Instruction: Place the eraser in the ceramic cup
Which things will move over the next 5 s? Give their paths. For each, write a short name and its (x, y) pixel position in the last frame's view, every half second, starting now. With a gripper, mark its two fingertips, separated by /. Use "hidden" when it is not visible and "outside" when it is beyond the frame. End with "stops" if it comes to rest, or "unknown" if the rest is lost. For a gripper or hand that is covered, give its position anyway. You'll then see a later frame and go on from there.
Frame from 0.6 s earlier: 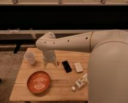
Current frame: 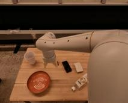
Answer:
robot's right gripper: (45, 68)/(57, 67) (45, 68)/(57, 67) (45, 68)/(57, 67) (45, 68)/(57, 67) (47, 67)/(59, 65) (56, 61)/(67, 59) (61, 61)/(70, 58) (61, 63)/(70, 60) (61, 65)/(70, 62) (61, 66)/(70, 63) (64, 65)/(66, 65)

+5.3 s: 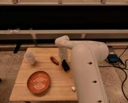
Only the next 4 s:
black eraser: (65, 65) (56, 60) (46, 55) (36, 50) (33, 49) (30, 49) (28, 51) (29, 53) (30, 56)
robot's right gripper: (63, 63)/(64, 63) (54, 56)/(54, 56) (40, 51)/(41, 50) (32, 48)/(33, 47) (28, 47)/(29, 46) (26, 47)/(26, 46) (21, 50)/(27, 46) (19, 53)/(29, 46) (19, 52)/(30, 45)

